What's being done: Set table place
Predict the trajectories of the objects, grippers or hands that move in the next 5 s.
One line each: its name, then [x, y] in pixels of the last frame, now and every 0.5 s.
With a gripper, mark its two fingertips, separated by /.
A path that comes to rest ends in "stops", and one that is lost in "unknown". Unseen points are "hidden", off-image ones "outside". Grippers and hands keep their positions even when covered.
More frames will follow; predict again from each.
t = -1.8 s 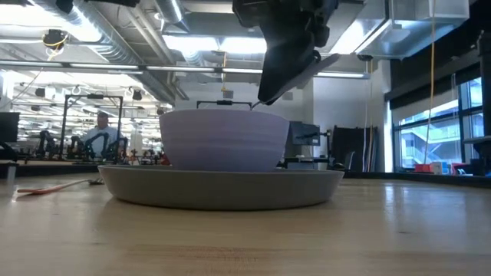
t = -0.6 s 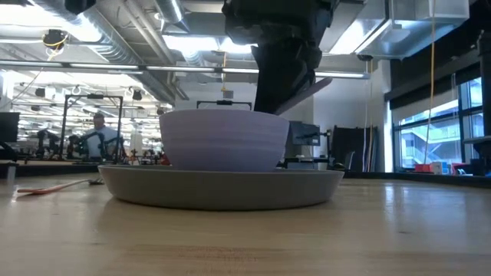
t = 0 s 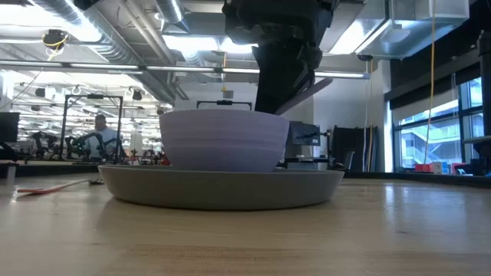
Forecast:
purple bowl: [225, 143] [225, 143] [225, 143] [222, 143] [219, 143] stops
purple-handled utensil: [278, 113] [278, 113] [272, 118] [265, 124] [255, 132] [252, 135] stops
robot's right gripper: [259, 124]/[261, 126] [258, 124]/[260, 126] [255, 124]/[257, 126] [244, 141]/[247, 142] [239, 143]/[242, 144] [230, 147]/[236, 148] [209, 92]/[214, 96] outside outside [447, 2]/[440, 9] [458, 19]/[448, 28]

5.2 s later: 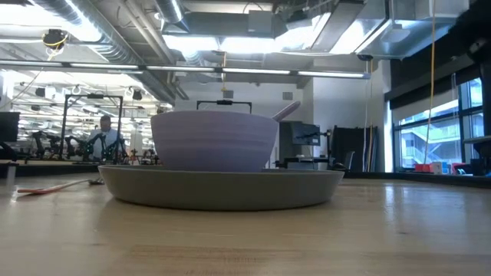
robot's left gripper: outside outside outside outside outside outside outside [111, 3]/outside [116, 18]/[112, 14] [118, 39]/[114, 35] [119, 42]/[116, 38]
robot's right gripper: [460, 24]/[451, 34] outside outside [380, 0]/[371, 9] [369, 11]/[362, 19] [336, 39]/[331, 45] [339, 43]/[334, 49] [366, 55]/[360, 61] [373, 71]/[367, 77] [376, 94]/[371, 100] [376, 93]/[371, 99]

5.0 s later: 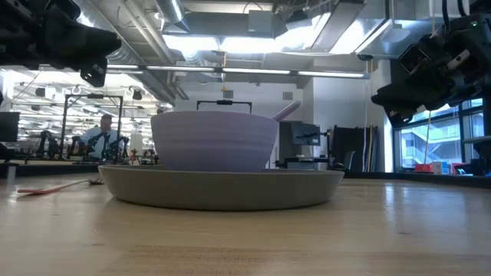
robot's right gripper: [376, 93]/[371, 99] [386, 58]/[380, 64] [406, 15]/[398, 22] [406, 16]/[398, 23] [406, 16]/[397, 24] [410, 13]/[401, 21] [414, 10]/[404, 18] stops

